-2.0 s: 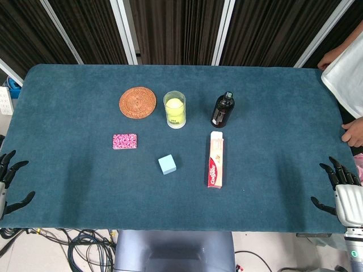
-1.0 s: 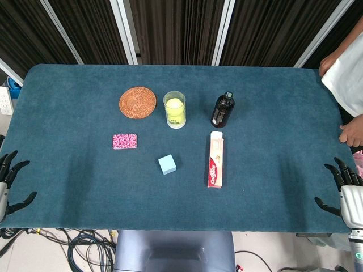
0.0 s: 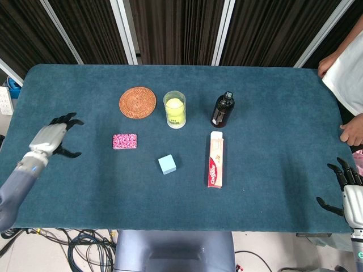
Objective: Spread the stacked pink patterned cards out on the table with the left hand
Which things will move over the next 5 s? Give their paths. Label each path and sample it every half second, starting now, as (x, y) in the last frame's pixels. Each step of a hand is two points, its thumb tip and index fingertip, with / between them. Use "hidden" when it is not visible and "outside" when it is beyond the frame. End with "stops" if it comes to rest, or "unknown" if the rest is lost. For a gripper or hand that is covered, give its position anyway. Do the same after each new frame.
pink patterned card: (125, 141) (125, 141) (125, 141) (125, 141) (125, 141) (125, 141) (125, 141) (124, 139) (123, 141) (120, 158) (127, 166)
left robot hand: (81, 154)/(84, 124) (105, 150)/(109, 126) (116, 151)/(120, 128) (121, 151)/(124, 130) (124, 150)/(128, 132) (125, 151)/(128, 134) (124, 150)/(128, 134) (124, 148)/(127, 131) (122, 151)/(125, 134) (119, 168)/(124, 150) (126, 177)/(131, 158)
right robot hand: (317, 198)/(327, 164) (317, 197)/(328, 164) (319, 197)/(331, 163) (321, 196)/(333, 163) (322, 196)/(335, 163) (322, 196)/(335, 163) (322, 196)/(334, 163) (320, 196)/(333, 163) (322, 196)/(334, 163) (323, 197)/(336, 163) (325, 197)/(339, 163)

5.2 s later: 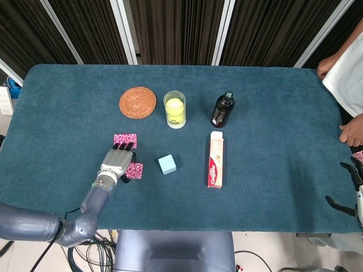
left robot hand: (129, 181)/(134, 162) (131, 181)/(136, 163) (132, 181)/(137, 163) (131, 182)/(137, 163) (129, 176)/(136, 154) (125, 161)/(129, 137) (120, 150)/(123, 127) (123, 152)/(124, 131) (125, 152)/(127, 133) stops

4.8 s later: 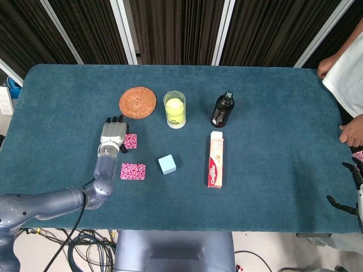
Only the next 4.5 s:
pink patterned card: (125, 141) (125, 141) (125, 140) (125, 139) (127, 135) (138, 131) (154, 135) (154, 139) stops
left robot hand: (127, 152)/(128, 134) (127, 151)/(129, 134) (127, 149)/(128, 133) (126, 148)/(128, 132) (129, 144)/(130, 128) (140, 140)/(141, 124) (156, 144)/(157, 128) (156, 148)/(157, 131) (155, 149)/(158, 124) (130, 141)/(135, 105)
right robot hand: (327, 196)/(343, 163) (327, 196)/(342, 163) (327, 196)/(342, 163) (327, 196)/(342, 163) (328, 196)/(344, 163) (331, 196)/(347, 163) (333, 196)/(350, 163) (332, 196)/(349, 163) (332, 196)/(349, 163) (330, 196)/(345, 163)

